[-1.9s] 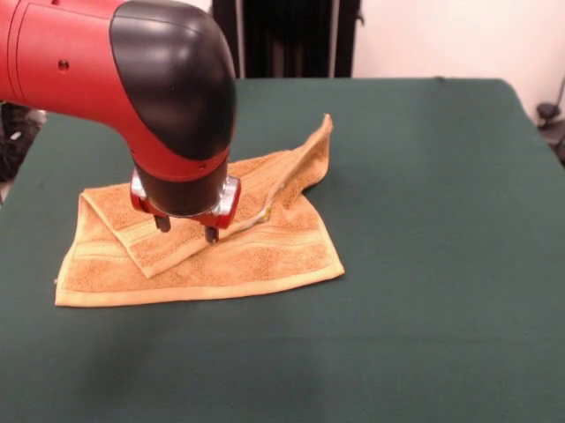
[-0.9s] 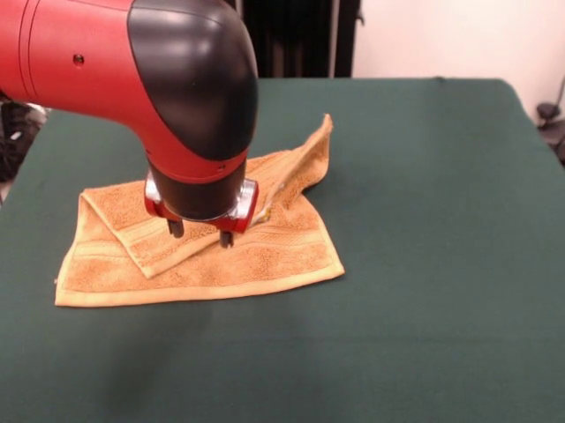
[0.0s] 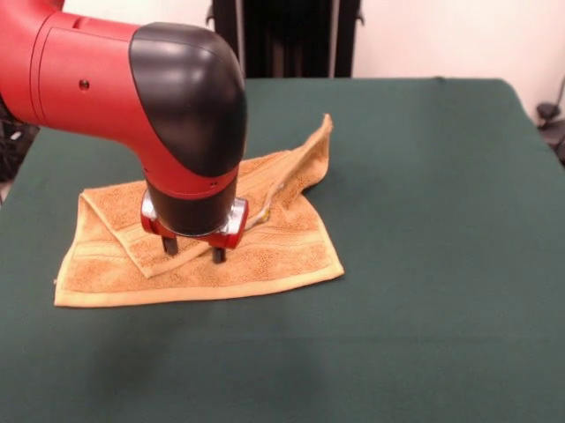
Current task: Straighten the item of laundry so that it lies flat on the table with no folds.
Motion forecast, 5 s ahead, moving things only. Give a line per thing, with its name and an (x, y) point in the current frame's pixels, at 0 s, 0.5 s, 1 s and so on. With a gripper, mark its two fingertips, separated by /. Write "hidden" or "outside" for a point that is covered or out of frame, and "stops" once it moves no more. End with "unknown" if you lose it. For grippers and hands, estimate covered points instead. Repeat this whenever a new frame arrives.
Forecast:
orange towel: (206, 229) (206, 229) (205, 229) (205, 229) (205, 229) (203, 226) (199, 221) stops
gripper: (215, 262)/(181, 255) (214, 262)/(180, 255) (198, 260)/(197, 260) (197, 260)/(197, 260) (197, 260)/(197, 260) (194, 255)/(194, 255) (188, 248)/(188, 248) (187, 248)/(186, 248) (187, 247)/(187, 247) (187, 247)/(187, 247) (192, 248)/(181, 246)

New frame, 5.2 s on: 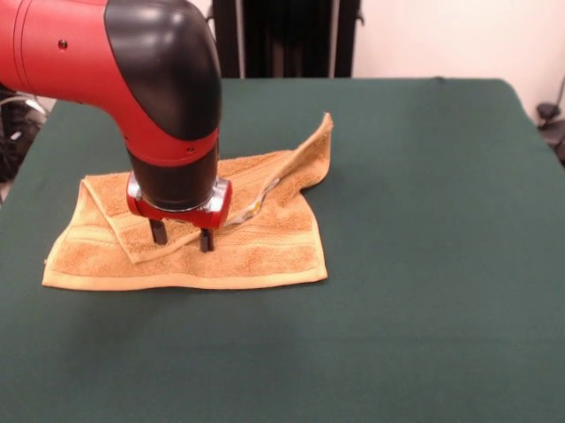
gripper: (204, 251)/(170, 244) (203, 251)/(170, 244) (202, 249)/(169, 243) (201, 246)/(168, 239) (201, 240)/(168, 233) stops

